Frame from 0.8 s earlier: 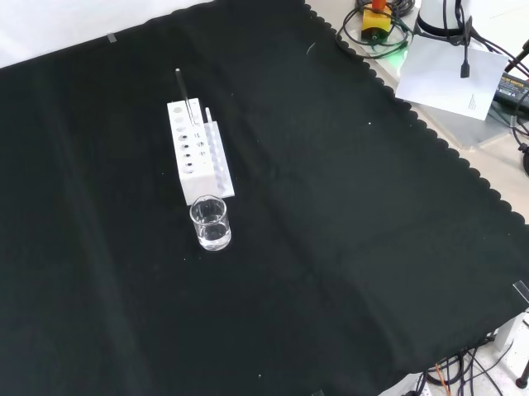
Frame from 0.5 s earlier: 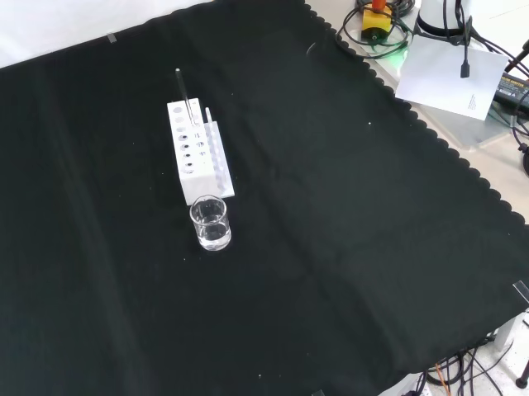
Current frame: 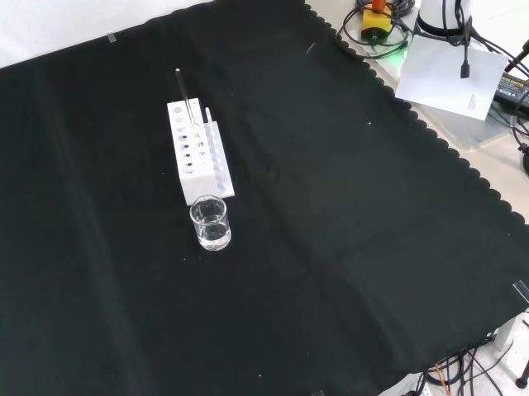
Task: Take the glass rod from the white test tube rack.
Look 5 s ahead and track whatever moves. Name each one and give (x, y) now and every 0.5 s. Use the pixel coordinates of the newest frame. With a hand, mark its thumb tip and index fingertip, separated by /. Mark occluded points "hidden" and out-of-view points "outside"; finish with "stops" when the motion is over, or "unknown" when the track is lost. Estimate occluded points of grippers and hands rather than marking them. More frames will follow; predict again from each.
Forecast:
white robot hand: outside outside outside outside (211, 5)/(141, 0) (204, 14)/(133, 2) (199, 28)/(130, 14) (197, 46)/(132, 35) (196, 57)/(133, 48) (198, 66)/(137, 59) (199, 76)/(141, 71)

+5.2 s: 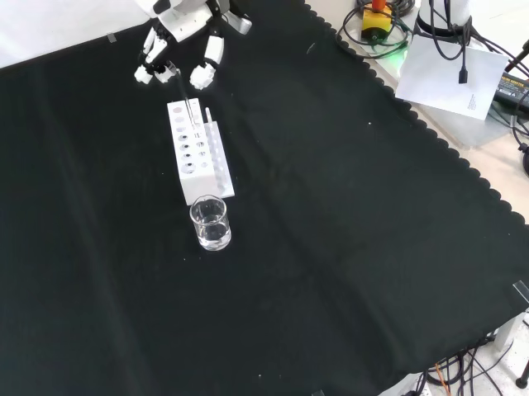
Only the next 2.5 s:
glass rod: (188, 111) (188, 111) (188, 111) (188, 111) (178, 88) (178, 59)
white robot hand: (200, 80)/(142, 76) (196, 82)/(153, 80) (193, 83)/(164, 85) (189, 85)/(174, 89) (189, 51)/(171, 53) (191, 15)/(173, 16)

